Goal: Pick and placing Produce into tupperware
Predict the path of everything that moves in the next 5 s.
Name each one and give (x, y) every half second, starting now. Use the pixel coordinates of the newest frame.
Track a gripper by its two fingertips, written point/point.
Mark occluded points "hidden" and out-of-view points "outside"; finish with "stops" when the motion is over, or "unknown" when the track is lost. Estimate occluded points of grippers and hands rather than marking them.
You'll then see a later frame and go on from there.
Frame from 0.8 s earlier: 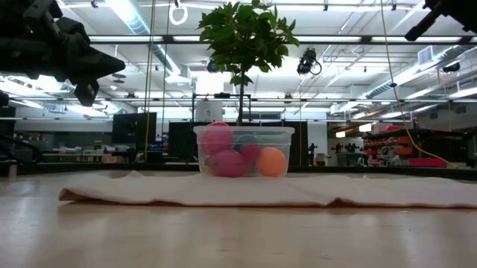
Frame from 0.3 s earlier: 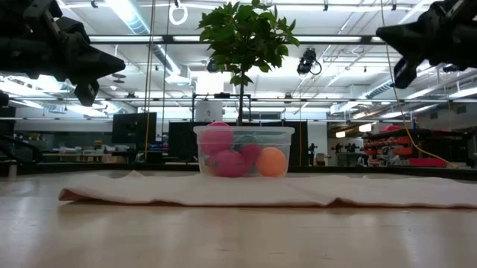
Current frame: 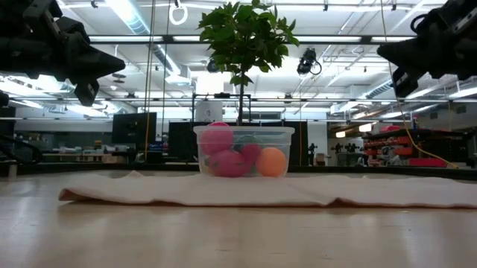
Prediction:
robot's right gripper: (376, 50)/(376, 50) (378, 61)/(378, 61) stops

